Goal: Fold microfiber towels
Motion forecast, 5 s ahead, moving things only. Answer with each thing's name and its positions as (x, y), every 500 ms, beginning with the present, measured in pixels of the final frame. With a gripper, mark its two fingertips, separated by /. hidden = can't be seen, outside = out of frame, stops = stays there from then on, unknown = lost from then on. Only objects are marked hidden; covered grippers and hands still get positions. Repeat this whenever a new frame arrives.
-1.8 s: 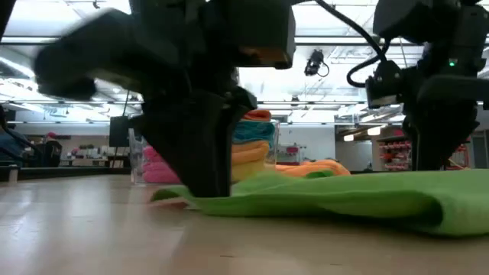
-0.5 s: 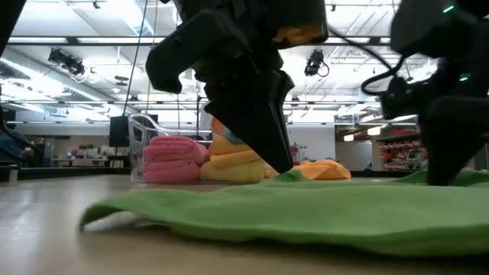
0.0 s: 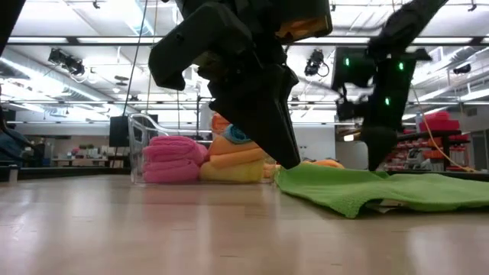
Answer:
green microfiber towel: (386, 188) (386, 189) (390, 189) (393, 193) (357, 188) (335, 189) (335, 189) (333, 189) (332, 188) (336, 185) (362, 180)
robot's left gripper: (293, 165)/(291, 167) (372, 143)/(374, 144) (314, 211)/(312, 214) (297, 227)/(295, 229) (298, 228)/(297, 230) (295, 229)/(294, 231) (295, 229)/(294, 231) (297, 227)/(296, 229) (297, 227)/(296, 229) (297, 227)/(296, 229) (316, 224)/(315, 226)
robot's right gripper: (375, 173)/(377, 167) (399, 142)/(397, 147) outside outside/(475, 192) (316, 158)/(318, 155) (329, 141)/(324, 143) (344, 155)/(331, 150) (330, 182)/(321, 165) (346, 173)/(339, 155) (357, 182)/(351, 171) (420, 142)/(419, 142)

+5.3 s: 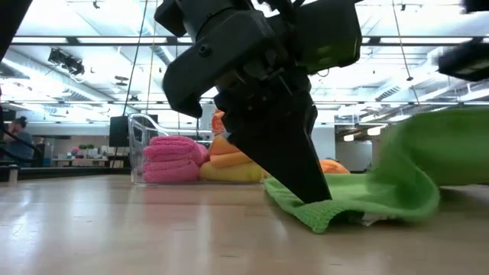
green microfiber towel: (397, 177) (409, 194) (409, 198) (408, 192) (405, 158) (362, 125) (373, 164) (381, 181) (385, 187) (389, 193) (390, 196)
robot's left gripper: (314, 227)/(313, 228) (339, 167)/(331, 167) (373, 144)/(346, 149) (388, 175)/(384, 205) (356, 138)/(354, 138) outside (305, 29)/(304, 26) (305, 124)/(305, 124) (285, 153)/(285, 153) (276, 158)/(276, 158) (277, 157)/(274, 159)

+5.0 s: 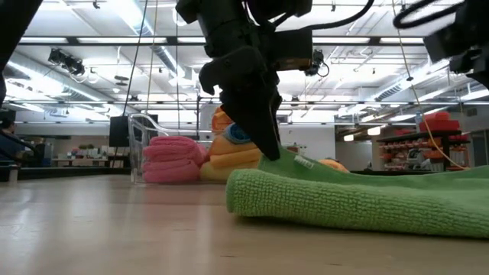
green microfiber towel: (390, 196) (390, 196) (386, 196) (378, 186) (367, 179) (356, 171) (348, 167) (344, 166) (345, 168) (345, 166) (348, 162)
robot's left gripper: (277, 157)/(274, 159) (284, 175)/(289, 167) (290, 195)/(291, 196) (288, 164)/(288, 164) (279, 158)/(279, 159) (276, 121)/(275, 122) (272, 110)/(271, 111) (272, 110)/(271, 111) (273, 114)/(273, 115) (270, 114)/(269, 116) (262, 118)/(261, 120)
robot's right gripper: outside outside outside outside/(481, 126) (405, 134)/(388, 133) (362, 123)/(344, 129) (370, 125)/(352, 130) (378, 155)/(353, 159) (332, 99)/(309, 116) (429, 165)/(401, 178) outside

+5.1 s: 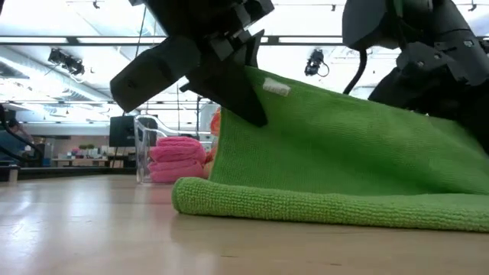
green microfiber towel: (348, 162) (378, 147) (362, 141) (376, 166) (383, 184) (385, 196) (386, 198) (386, 197) (371, 198) (324, 205) (322, 205)
robot's left gripper: (265, 120)/(263, 124) (297, 106)/(296, 108) (305, 99)/(305, 102) (296, 162)/(294, 167) (273, 197)/(256, 218) (264, 149)/(236, 166) (258, 163)/(225, 184) (268, 182)/(251, 200) (211, 201)/(209, 203) (137, 206)/(119, 214) (175, 112)/(126, 123)
robot's right gripper: outside (456, 139)/(455, 139) (424, 125)/(423, 125) outside outside outside outside/(465, 100) (463, 126)/(440, 125) (461, 127)/(436, 130) (405, 130)/(386, 133) (482, 142)/(468, 161)

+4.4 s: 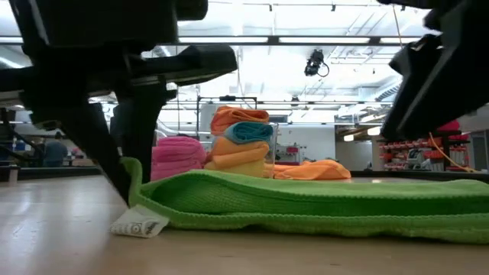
green microfiber towel: (325, 205) (323, 205) (321, 206) (324, 211) (297, 200) (294, 199) (294, 199) (294, 199) (312, 199) (335, 199) (364, 216)
robot's left gripper: (137, 209)/(132, 212) (156, 123)/(97, 138) (216, 185)/(194, 196) (233, 205)/(211, 216) (310, 161)/(305, 166) (219, 154)/(205, 160) (194, 158)/(152, 173) (180, 165)/(132, 178) (184, 165)/(142, 177) (206, 144)/(162, 164) (313, 163)/(299, 174)
robot's right gripper: (408, 134)/(389, 136) (463, 134)/(444, 151) outside (480, 216)/(450, 204) (350, 186)/(335, 175) (345, 123)/(328, 119) (372, 130)/(328, 125) (396, 228)/(334, 191) (375, 232)/(359, 222) (441, 111)/(437, 112) outside

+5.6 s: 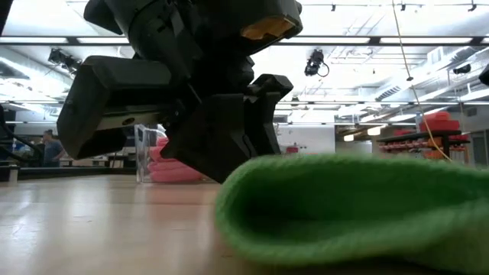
green microfiber towel: (386, 203) (397, 205) (397, 200) (397, 196) (397, 200) (393, 197) (370, 158) (359, 138) (392, 188) (401, 192) (401, 198)
robot's left gripper: (287, 201)/(277, 211) (287, 201)/(277, 211) (269, 200)/(255, 210) (238, 143)/(172, 174) (267, 209)/outside (259, 264)/outside (173, 117)/(167, 117) (168, 9)/outside (277, 118)/(273, 116) (277, 145)/(274, 144) (276, 165)/(273, 164)

